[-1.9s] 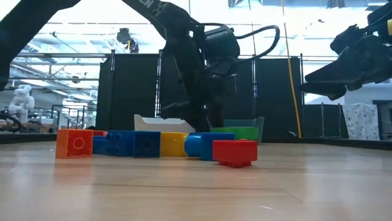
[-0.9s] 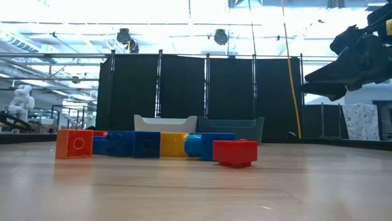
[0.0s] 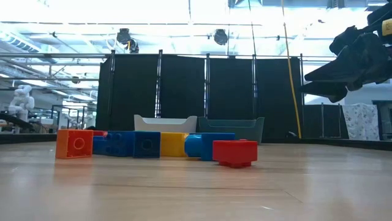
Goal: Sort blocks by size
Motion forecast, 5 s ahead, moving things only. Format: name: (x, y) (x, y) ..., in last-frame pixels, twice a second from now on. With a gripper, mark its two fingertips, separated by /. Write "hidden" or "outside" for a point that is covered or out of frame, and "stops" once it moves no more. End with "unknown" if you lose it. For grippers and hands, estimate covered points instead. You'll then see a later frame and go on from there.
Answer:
long blue block: (205, 142) (205, 142) (205, 142) (206, 141) (210, 140) (216, 140) (220, 132) hidden hidden hidden hidden
small red brick: (236, 149) (236, 149) (236, 149) (236, 149) (238, 149) (243, 149) (249, 150) stops
robot's left gripper: outside outside (169, 39)/(173, 39) (208, 91)/(198, 91) (209, 127)/(191, 129) (220, 130)/(203, 133) (226, 128)/(217, 131) (215, 103)/(215, 104) (152, 20)/(152, 20) outside outside
robot's right gripper: (304, 80)/(298, 90) (305, 80)/(298, 90) (305, 80)/(298, 90) (305, 83)/(298, 92) (305, 89)/(299, 97) stops

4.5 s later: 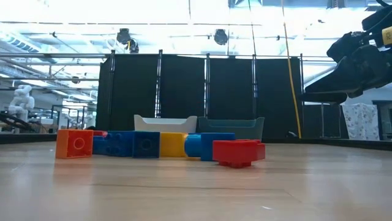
blue single-stud block: (209, 146) (209, 146) (209, 146) (209, 146) (209, 146) (209, 146) (209, 146) (210, 146) (210, 146) (211, 146) (217, 123)
robot's left gripper: outside outside outside outside (101, 7)/(99, 5) (192, 67)/(190, 66) (205, 98)/(201, 97) (221, 115)/(217, 114) (222, 111)/(215, 108) (223, 134)/(216, 131) (221, 129)/(218, 127)

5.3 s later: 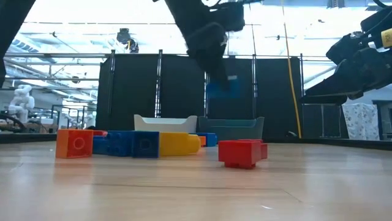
robot's left gripper: (228, 80)/(229, 80) (225, 79)/(231, 79) (218, 88)/(228, 89) (219, 96)/(235, 95) (202, 104)/(222, 106) (200, 115)/(221, 117) (207, 140)/(221, 143) (214, 138)/(215, 138) (229, 98)/(229, 98) (218, 110)/(226, 110) (210, 112)/(221, 114)

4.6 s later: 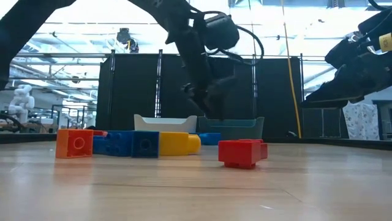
blue single-stud block: (210, 139) (210, 139) (210, 139) (213, 139) (224, 137) (240, 123) (228, 104) hidden hidden hidden hidden
robot's left gripper: (214, 112)/(223, 114) (209, 114)/(221, 116) (207, 124)/(218, 128) (205, 138)/(217, 141) (212, 139)/(218, 141) (229, 128)/(236, 128) (219, 95)/(224, 96) (212, 97)/(225, 100) (182, 10)/(188, 9) outside outside
robot's right gripper: (306, 101)/(300, 107) (307, 102)/(300, 107) (307, 103)/(300, 109) (307, 103)/(300, 108) (307, 103)/(300, 109) (307, 103)/(300, 108) (307, 103)/(300, 109) (306, 103)/(300, 108) (285, 84)/(287, 86) (218, 90)/(218, 90) (186, 120)/(186, 120)

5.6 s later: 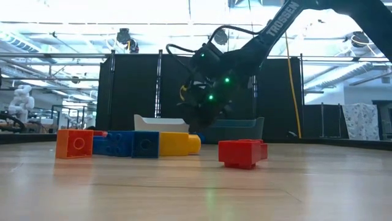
blue single-stud block: (195, 139) hidden hidden hidden hidden hidden hidden (213, 140) stops
robot's left gripper: outside outside outside (156, 56)/(159, 55) (162, 109)/(173, 110) (184, 112)/(200, 111) (182, 130)/(200, 132) (188, 131)/(202, 133) (212, 111)/(215, 114) (218, 113)/(221, 115) (214, 138)/(216, 142)
robot's right gripper: (192, 132)/(192, 132) (186, 137)/(186, 137) (198, 90)/(198, 90) (318, 24)/(318, 24) (351, 57)/(348, 58) (362, 77)/(356, 75) (359, 76)/(354, 75) stops

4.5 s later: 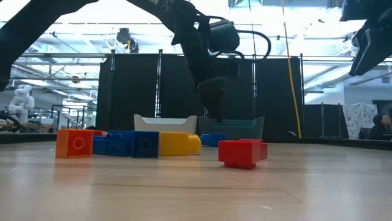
small red brick: (253, 150) (253, 150) (253, 150) (253, 150) (253, 150) (253, 150) (253, 150) (253, 150) (253, 150) (251, 150) (230, 131)
blue single-stud block: (213, 140) (213, 140) (217, 131) (230, 96) (216, 102) hidden hidden hidden hidden hidden hidden
robot's left gripper: (218, 113)/(221, 115) (214, 138)/(216, 142) (215, 138)/(217, 140) (230, 84)/(235, 85) (214, 97)/(224, 99) (214, 101)/(218, 99) (251, 82)/(244, 85) (260, 107)/(251, 106) (262, 131)/(253, 132) (261, 149)/(255, 148) (250, 108)/(250, 110)
robot's right gripper: (358, 75)/(353, 75) (358, 75)/(353, 75) (357, 74)/(352, 74) (356, 74)/(351, 74) (355, 73)/(350, 74) (354, 72)/(349, 73) (352, 70)/(347, 72) (350, 69)/(346, 71) stops

